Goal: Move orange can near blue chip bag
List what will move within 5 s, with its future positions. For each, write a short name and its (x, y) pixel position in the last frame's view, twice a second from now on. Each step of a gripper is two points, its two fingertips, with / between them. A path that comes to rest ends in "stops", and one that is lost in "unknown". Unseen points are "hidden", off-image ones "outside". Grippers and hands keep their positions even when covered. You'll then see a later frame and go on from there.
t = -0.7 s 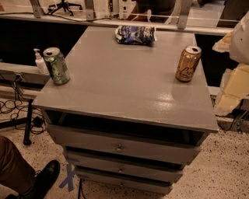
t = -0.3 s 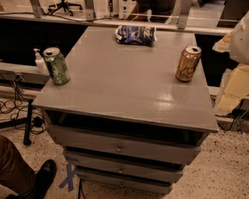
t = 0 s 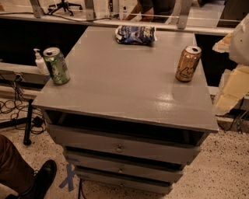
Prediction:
orange soda can: (188, 64) (188, 64) (188, 64) (188, 64) (188, 64) (186, 64) (183, 64) (182, 64) (182, 63) (180, 58) (180, 46)
robot gripper with yellow fingers: (217, 112)/(214, 48) (214, 108)/(223, 54) (208, 100)/(227, 56) (199, 90)/(226, 57) (188, 82)/(217, 58) (181, 77)/(203, 57) (174, 71)/(189, 56) (171, 67)/(181, 56) (172, 65)/(181, 55) (171, 60)/(180, 50) (170, 49)/(180, 39)

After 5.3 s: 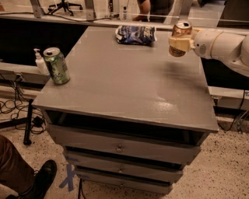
orange soda can: (180, 39) (179, 32) (175, 31) (171, 33) (165, 34) (162, 34) stops
robot gripper with yellow fingers: (170, 41)/(179, 32) (169, 35)/(179, 26) (166, 33)/(175, 25) (162, 34)/(171, 27) (156, 35)/(165, 28) (153, 34)/(162, 27) (151, 35)/(162, 27) (149, 36)/(165, 26) (147, 38)/(167, 26) (150, 39)/(174, 26) (161, 37)/(186, 26)

